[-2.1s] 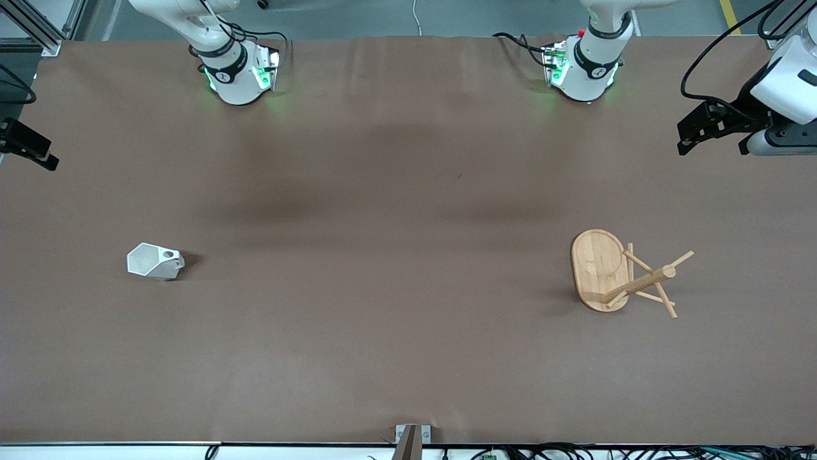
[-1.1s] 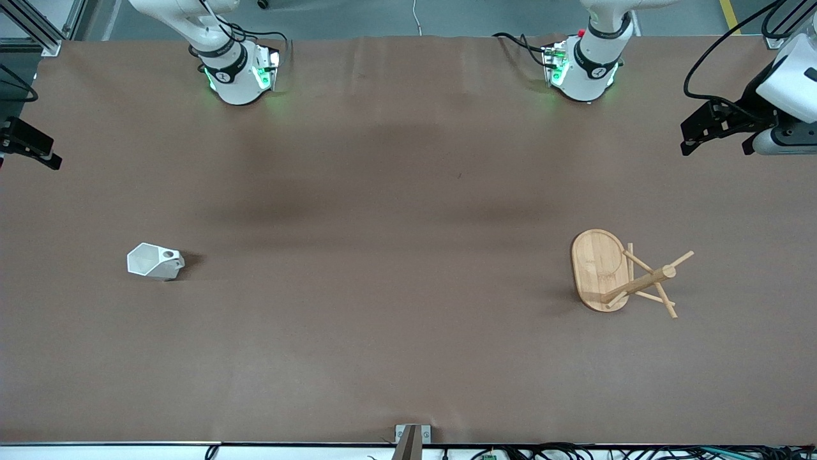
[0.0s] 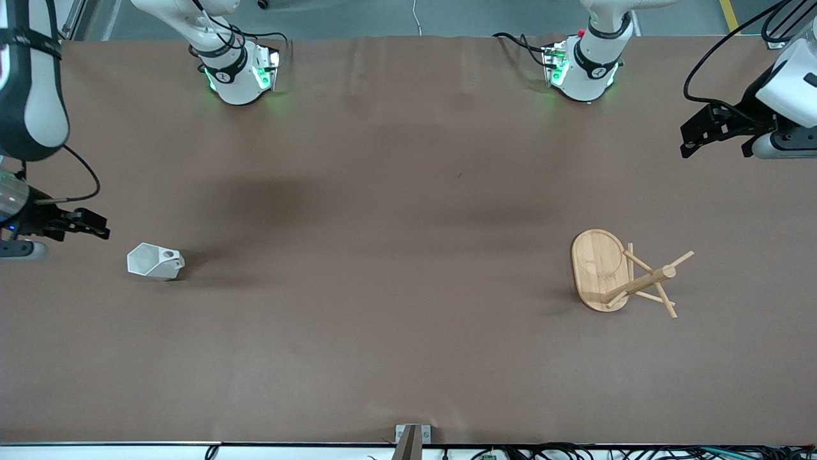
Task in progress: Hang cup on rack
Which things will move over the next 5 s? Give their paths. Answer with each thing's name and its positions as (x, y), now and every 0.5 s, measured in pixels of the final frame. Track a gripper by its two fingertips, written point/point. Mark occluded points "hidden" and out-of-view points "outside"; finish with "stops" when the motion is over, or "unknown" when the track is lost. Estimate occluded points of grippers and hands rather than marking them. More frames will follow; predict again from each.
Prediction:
white faceted cup: (154, 261) (154, 261) (154, 261) (154, 261) (159, 258) (181, 255) (216, 249) (284, 228) (342, 192) (379, 144) (385, 128)
robot's left gripper: (685, 154)/(741, 153) (682, 153)/(738, 153) (679, 149)/(735, 149) (679, 149)/(735, 148) (679, 148)/(734, 148) (678, 148)/(734, 148) (664, 139)/(719, 144) (550, 122)/(596, 148) (439, 101)/(470, 137) (407, 102)/(430, 139) (401, 108)/(420, 145)
robot's right gripper: (63, 236)/(104, 235) (91, 256)/(127, 252) (108, 264)/(140, 257) (124, 265)/(139, 260) (135, 262)/(136, 261) (147, 256)/(148, 255) (189, 253)/(189, 252) (264, 231)/(265, 231) (327, 196)/(327, 195) (361, 151)/(361, 150) (372, 135)/(373, 134)

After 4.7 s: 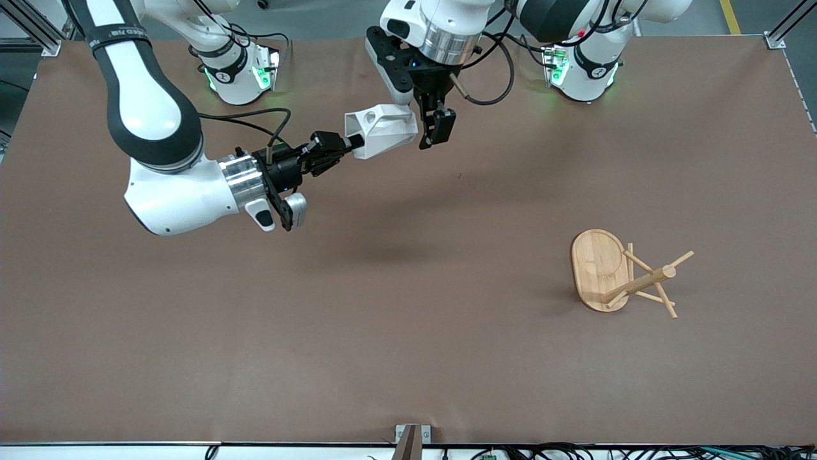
white faceted cup: (380, 130) (389, 125) (392, 130) (440, 166) (508, 206) (550, 230) (580, 244) (596, 251) (606, 254) (615, 259) (623, 265)
robot's left gripper: (403, 109)/(423, 146) (400, 108)/(417, 142) (402, 112)/(418, 142) (424, 137)/(452, 162) (497, 180)/(536, 195) (535, 206)/(570, 215) (565, 222)/(597, 232) (586, 228)/(617, 239) (593, 230)/(624, 241) (600, 238)/(630, 249) (610, 242)/(640, 253)
robot's right gripper: (363, 140)/(364, 139) (376, 134)/(377, 133) (379, 132)/(382, 126) (340, 177)/(354, 154) (234, 217)/(259, 199) (109, 218)/(149, 207) (19, 179)/(76, 171) (6, 150)/(64, 148) (6, 157)/(64, 155) (22, 156)/(76, 157) (27, 158)/(81, 159)

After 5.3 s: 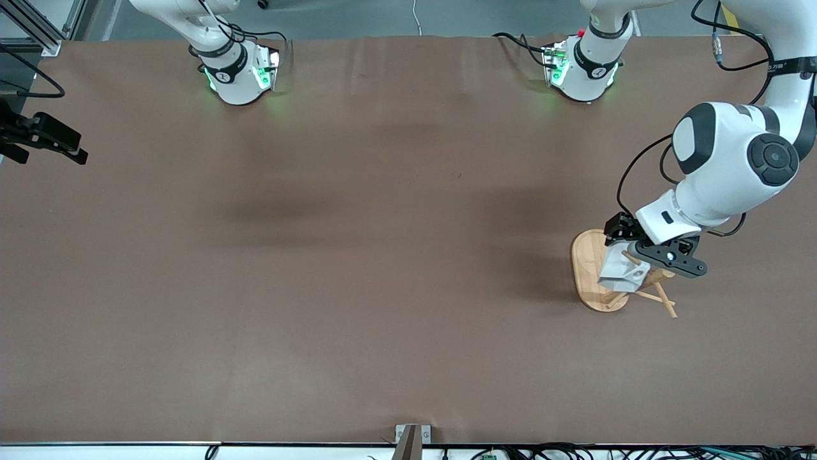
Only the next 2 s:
robot's left gripper: (609, 243)/(643, 256) (623, 241)/(666, 256) (703, 228)/(759, 240) (714, 199)/(772, 201) (684, 158)/(741, 161)

